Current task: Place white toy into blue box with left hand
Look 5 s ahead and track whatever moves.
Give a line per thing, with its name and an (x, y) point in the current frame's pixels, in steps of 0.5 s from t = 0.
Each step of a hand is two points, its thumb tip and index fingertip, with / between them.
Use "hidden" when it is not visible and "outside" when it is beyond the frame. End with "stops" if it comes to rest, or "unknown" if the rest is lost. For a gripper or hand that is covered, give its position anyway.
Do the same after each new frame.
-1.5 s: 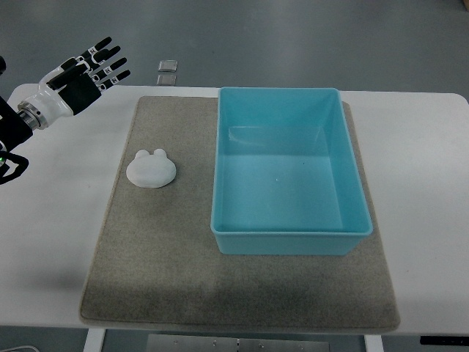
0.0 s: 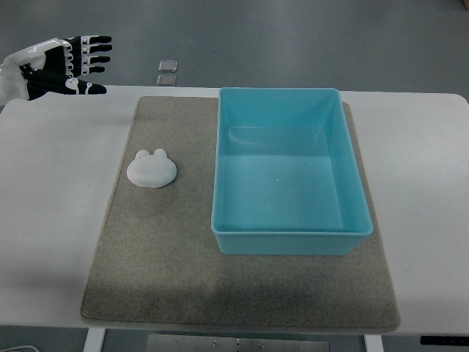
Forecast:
white bunny toy: (151, 170) (152, 170) (152, 170) (154, 172) (156, 173) (155, 172) (151, 160) (145, 141) (161, 101) (208, 99) (260, 123)
black and white robot hand: (106, 90)/(111, 39) (119, 129)/(132, 80) (133, 168)/(153, 120) (141, 184)/(164, 135) (146, 188)/(170, 143) (148, 178)/(162, 150) (145, 161)/(154, 141) (140, 141)/(147, 122) (155, 101)/(164, 80) (203, 98)/(213, 78) (254, 123)/(267, 104)

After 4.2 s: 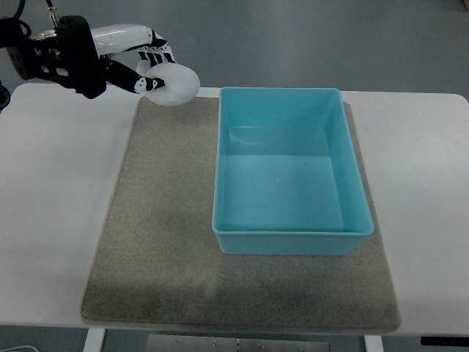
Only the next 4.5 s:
white bunny toy: (170, 83) (231, 108) (269, 132) (268, 145) (250, 144) stops
black and white robot hand: (164, 83)/(174, 62) (226, 108)/(237, 88) (261, 133)/(275, 113) (270, 150)/(294, 113) (252, 124)/(275, 67) (210, 76)/(215, 28) (165, 62)/(171, 29) (122, 48)/(128, 30) (117, 55)/(123, 39) (115, 56)/(121, 40)

